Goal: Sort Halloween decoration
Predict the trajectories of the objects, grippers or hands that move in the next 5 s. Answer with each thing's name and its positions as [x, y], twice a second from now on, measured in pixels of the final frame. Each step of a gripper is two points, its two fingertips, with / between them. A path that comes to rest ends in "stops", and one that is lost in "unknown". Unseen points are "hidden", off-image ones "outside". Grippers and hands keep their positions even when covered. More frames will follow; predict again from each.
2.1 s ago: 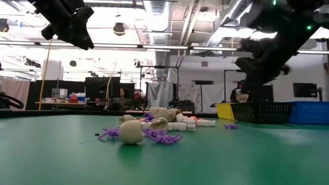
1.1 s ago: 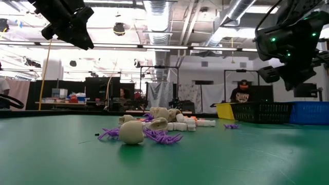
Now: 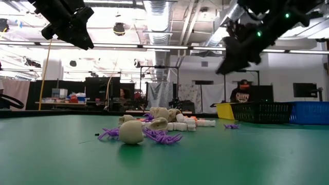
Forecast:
orange toy figure: [199, 120] [199, 120] [199, 120] [199, 120] [200, 119] [213, 90] [242, 86] hidden hidden hidden hidden
robot's right gripper: [216, 73]/[222, 74] [197, 87]/[204, 89] [194, 108]/[202, 110] [193, 124]/[200, 124] [198, 116]/[199, 116] [209, 86]/[210, 86] [249, 85]/[250, 85] [239, 87]/[248, 84] [220, 69]/[223, 72] [222, 105]/[224, 105] [230, 125]/[232, 122]

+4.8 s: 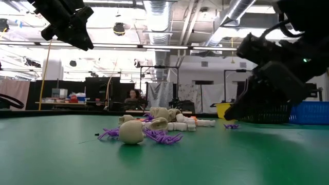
purple toy spider: [231, 126] [231, 126] [221, 122] [218, 121] [216, 122] [215, 122] [215, 122] [213, 120] [211, 114] hidden hidden
robot's right gripper: [225, 118]/[226, 115] [232, 128]/[234, 125] [231, 128]/[232, 127] [228, 125]/[228, 125] [222, 101]/[222, 101] [217, 102]/[217, 102] [215, 125]/[217, 121] [216, 124]/[217, 123] [215, 118]/[215, 118] [216, 90]/[216, 90] [230, 90]/[230, 90]

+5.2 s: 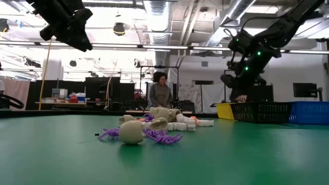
robot's right gripper: [231, 99]/[232, 99] [219, 95]/[224, 96] [198, 78]/[197, 82] [174, 81]/[174, 85] [154, 102]/[150, 105] [157, 108]/[154, 110] [153, 116]/[150, 117] [152, 116]/[150, 117] [151, 110]/[150, 111] [161, 83]/[162, 84] [207, 89]/[210, 89]

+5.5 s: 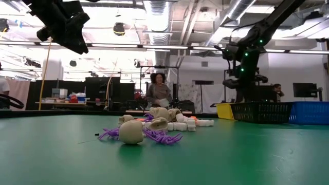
robot's left gripper: [83, 52]/[88, 51] [83, 52]/[88, 52] [83, 52]/[88, 51] [83, 52]/[88, 51] [83, 52]/[88, 51] [83, 51]/[88, 50] [88, 52]/[92, 51] [91, 57]/[96, 58] [104, 60]/[109, 59] outside outside
robot's right gripper: [239, 101]/[243, 100] [246, 100]/[250, 99] [252, 104]/[260, 101] [231, 99]/[238, 97] [178, 66]/[179, 71] [146, 64]/[146, 67] [125, 56]/[127, 62] [134, 67]/[135, 71] [128, 57]/[130, 63] [114, 84]/[121, 86] [114, 109]/[122, 110]

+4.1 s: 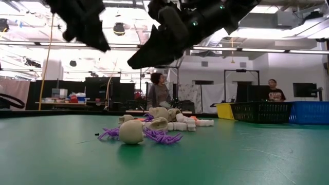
beige toy skull: [126, 121] [126, 121] [126, 121] [126, 121] [124, 119] [123, 101] [155, 83] hidden hidden hidden hidden
robot's left gripper: [107, 49]/[110, 48] outside outside outside outside outside [94, 1]/outside [90, 11]/[92, 7] [85, 11]/[86, 6] [81, 11]/[82, 6] [81, 11]/[82, 6]
robot's right gripper: [129, 61]/[133, 66] [112, 95]/[119, 96] [116, 113]/[124, 114] [120, 119]/[128, 120] [124, 121]/[127, 122] [122, 101]/[126, 102] [152, 80]/[154, 80] [204, 88]/[207, 87] [244, 102]/[247, 100] [250, 104]/[255, 102] [236, 96]/[244, 94]

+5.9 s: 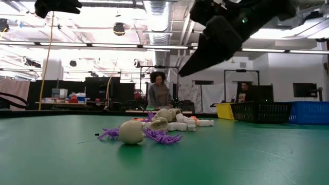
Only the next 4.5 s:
robot's right gripper: [180, 73]/[181, 74] [170, 85]/[172, 88] [165, 109]/[169, 109] [168, 121]/[171, 120] [169, 118]/[170, 117] [165, 74]/[165, 74] [176, 92]/[174, 95] [180, 111]/[179, 109] [180, 125]/[179, 122] [182, 128]/[181, 126]

